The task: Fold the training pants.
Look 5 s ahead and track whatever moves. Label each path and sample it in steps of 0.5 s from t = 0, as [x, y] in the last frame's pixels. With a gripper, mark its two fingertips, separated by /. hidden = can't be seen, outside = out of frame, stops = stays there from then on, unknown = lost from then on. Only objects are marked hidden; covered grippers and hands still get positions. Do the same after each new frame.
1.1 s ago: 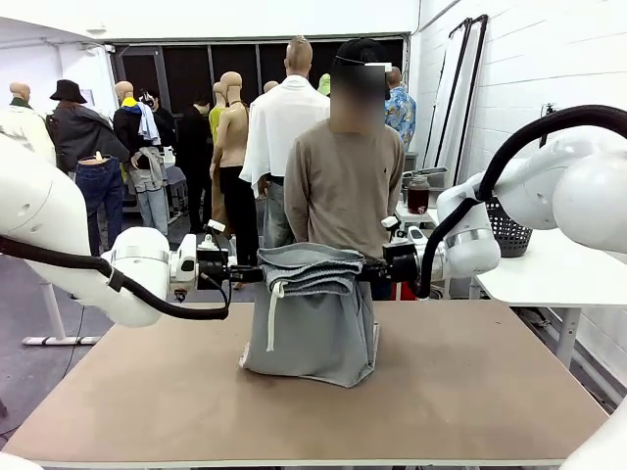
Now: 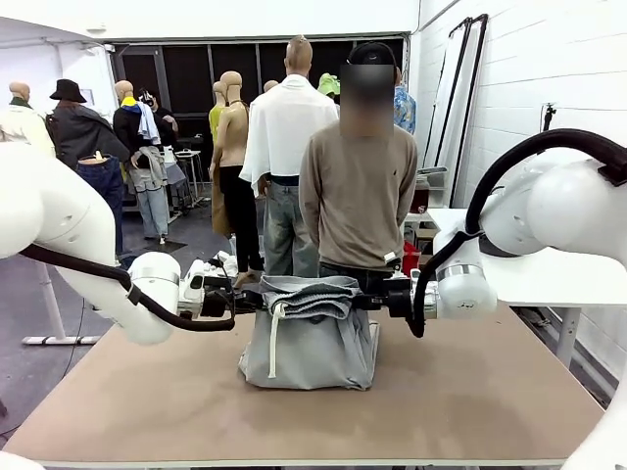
robot's left gripper: [277, 306]/[276, 306] [280, 307]/[279, 308] [279, 310]/[278, 311] [278, 316]/[277, 317] [280, 325]/[279, 327] [279, 326]/[278, 328] [275, 324]/[272, 329] [274, 316]/[264, 332] [257, 311]/[240, 333] [248, 305]/[230, 327] [248, 308]/[230, 329]
robot's right gripper: [336, 305]/[335, 305] [333, 307]/[333, 306] [331, 308]/[331, 308] [330, 315]/[329, 314] [332, 323]/[331, 322] [332, 326]/[331, 324] [338, 327]/[335, 323] [348, 327]/[339, 316] [365, 322]/[351, 308] [368, 316]/[353, 303] [369, 316]/[354, 303]

